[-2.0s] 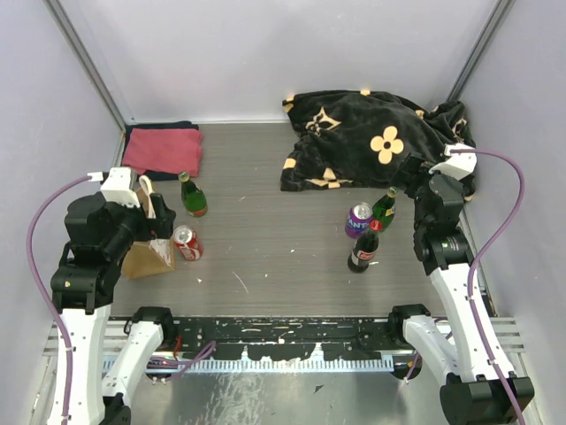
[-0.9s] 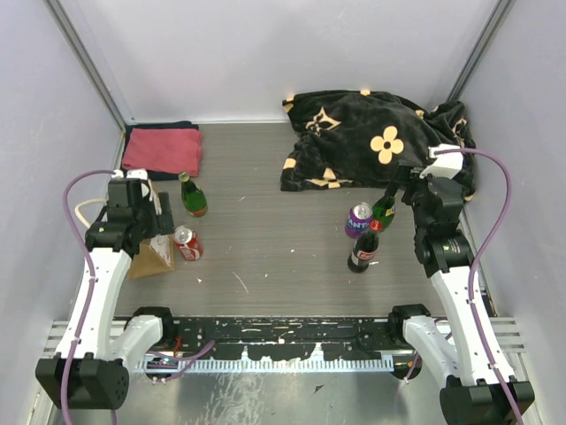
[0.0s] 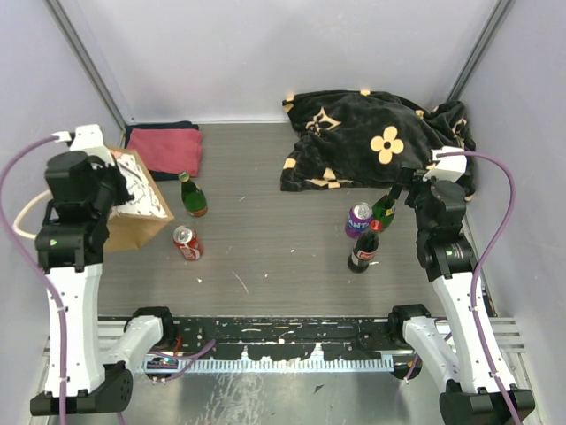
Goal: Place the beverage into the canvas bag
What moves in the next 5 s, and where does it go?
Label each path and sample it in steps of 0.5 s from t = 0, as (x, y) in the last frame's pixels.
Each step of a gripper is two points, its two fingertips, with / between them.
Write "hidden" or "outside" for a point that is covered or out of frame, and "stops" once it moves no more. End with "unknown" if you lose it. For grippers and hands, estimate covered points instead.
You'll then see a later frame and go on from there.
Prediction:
brown canvas bag: (124, 199) (161, 174) (226, 165) (270, 182) (276, 222) (284, 229) (284, 229) (284, 229) (283, 229) (279, 229) (278, 228)
robot's left gripper: (120, 178)/(122, 177) (151, 144)/(152, 144) (236, 144)/(237, 145) (285, 175)/(286, 175) (295, 214)/(297, 215) (303, 230)/(310, 233) (299, 202)/(330, 216) (254, 164)/(284, 173) (255, 194)/(277, 201) (252, 207)/(260, 208) (240, 201)/(269, 206)
robot's right gripper: (401, 174)/(438, 180) (401, 175)/(439, 182) (401, 176)/(438, 183) (403, 180)/(441, 187) (401, 187)/(437, 194) (402, 190)/(438, 197) (401, 191)/(437, 198) (398, 180)/(435, 186) (394, 188)/(430, 193) (394, 189)/(430, 194) (392, 184)/(429, 189)

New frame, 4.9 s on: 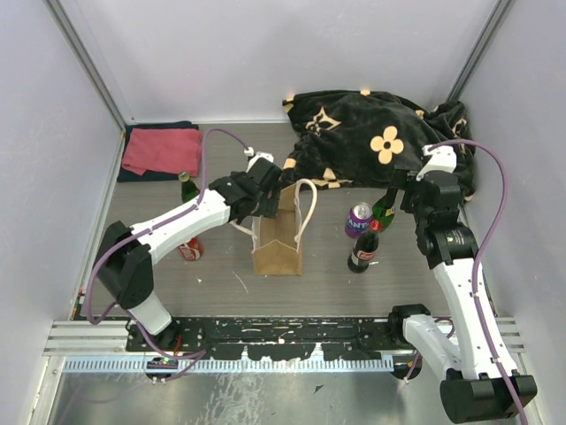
cola bottle with red cap: (363, 249) (363, 249) (363, 249) (363, 249) (363, 249) (363, 249) hidden hidden hidden (356, 236) (341, 196)
robot's left gripper: (241, 203)/(269, 208) (236, 174)/(267, 180) (224, 171)/(255, 178) (217, 170)/(248, 177) (214, 175)/(245, 182) (215, 176)/(245, 183) (215, 178)/(246, 184) (215, 179)/(245, 185) (212, 182)/(242, 188) (209, 182)/(240, 187) (206, 184)/(237, 188)
robot's right gripper: (393, 186)/(429, 191) (389, 175)/(423, 181) (398, 200)/(433, 206) (362, 161)/(396, 162) (349, 194)/(386, 198) (358, 219)/(393, 226) (360, 232)/(393, 240) (365, 231)/(382, 236) (362, 231)/(380, 234) (356, 217)/(375, 219) (337, 178)/(358, 178)

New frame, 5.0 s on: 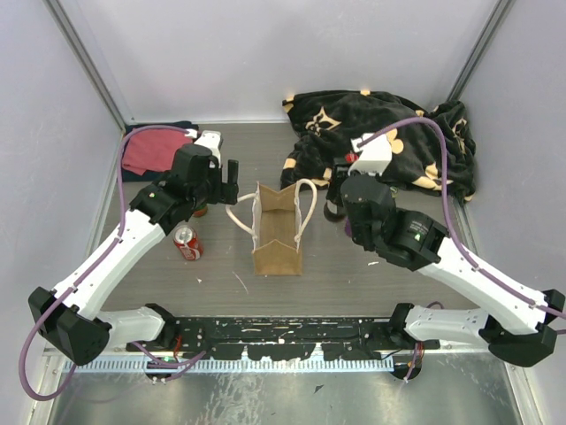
cola bottle with red cap: (340, 192) (295, 161) (282, 160) (273, 167) (272, 188) (261, 193) (263, 196) (267, 197) (273, 193) (269, 198) (268, 202)
robot's left gripper: (206, 184)/(237, 188) (206, 187)/(236, 190) (206, 188)/(236, 191) (203, 190)/(233, 193) (201, 195)/(231, 197) (201, 195)/(231, 197) (201, 196)/(231, 198) (201, 197)/(231, 199) stops
robot's right gripper: (334, 170)/(356, 170) (289, 134)/(311, 130) (269, 119)/(291, 114) (259, 144)/(278, 138) (260, 164)/(277, 159) (242, 170)/(260, 162) (245, 173)/(263, 166) (252, 173)/(270, 166) (269, 168)/(286, 163) (258, 181)/(273, 175) (259, 186)/(273, 181)

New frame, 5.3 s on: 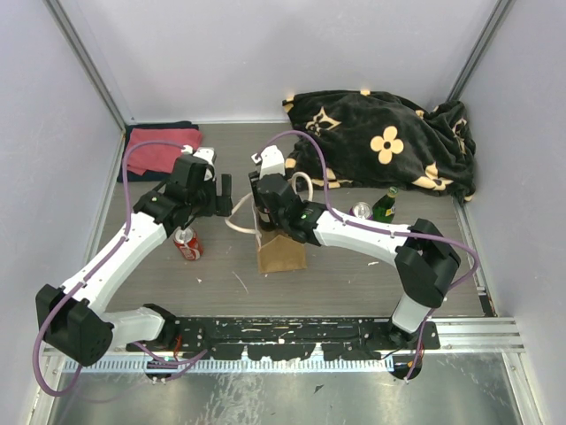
green glass bottle: (383, 211) (383, 211) (383, 211) (383, 211) (383, 211) (385, 214) (388, 211) (359, 181) (316, 153) (285, 190) (281, 203)
robot's right gripper: (258, 184)/(272, 180) (250, 180)/(273, 173) (268, 143)/(297, 139) (370, 155)/(399, 162) (379, 187)/(406, 195) (384, 201)/(398, 206) (387, 201)/(404, 206) (386, 144)/(404, 150) (317, 131)/(336, 132) (272, 177)/(291, 171) (272, 196)/(290, 189)

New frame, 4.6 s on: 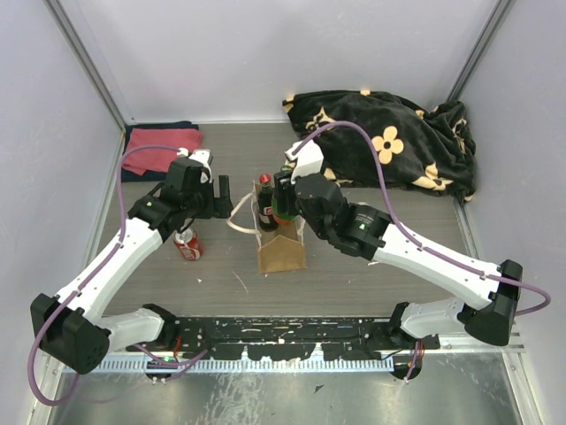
green glass bottle: (284, 199) (280, 205) (285, 209) (288, 212) hidden hidden hidden (287, 218) stops
robot's left gripper: (203, 205)/(231, 206) (203, 205)/(231, 206) (203, 209)/(231, 209) (203, 209)/(231, 210) (202, 210)/(231, 211) (202, 212)/(230, 213) (201, 212)/(230, 212) (201, 213)/(229, 213) (195, 199)/(226, 201) (166, 184)/(198, 183) (174, 179)/(204, 180)
robot's right gripper: (276, 188)/(295, 182) (270, 196)/(288, 189) (280, 202)/(297, 197) (278, 206)/(295, 201) (279, 211)/(295, 206) (278, 210)/(294, 205) (277, 209)/(295, 204) (275, 211)/(296, 205) (271, 194)/(296, 187) (281, 176)/(311, 170) (295, 180)/(327, 175)

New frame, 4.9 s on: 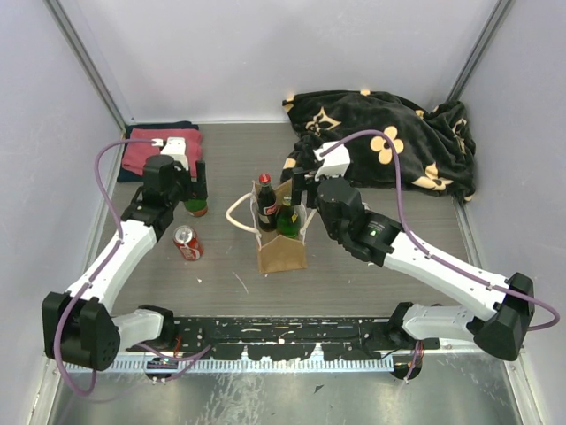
green glass bottle: (193, 197) (194, 197) (194, 201) (201, 176) (239, 190) (260, 200) (262, 209) (263, 220) (263, 224) (266, 226) (268, 226)
robot's left gripper: (173, 180)/(204, 181) (181, 183)/(203, 183) (185, 184)/(197, 184) (185, 156)/(197, 156) (236, 169)/(247, 174) (255, 178)/(265, 183) (260, 187)/(270, 192) (257, 201)/(267, 207) (256, 208)/(265, 213) (260, 212)/(269, 217) (266, 211)/(275, 217)
robot's right gripper: (294, 179)/(326, 174) (303, 182)/(335, 178) (306, 185)/(337, 181) (307, 183)/(343, 180) (311, 187)/(347, 184) (313, 192)/(348, 189) (311, 193)/(346, 190) (306, 194)/(341, 191) (302, 196)/(335, 194) stops

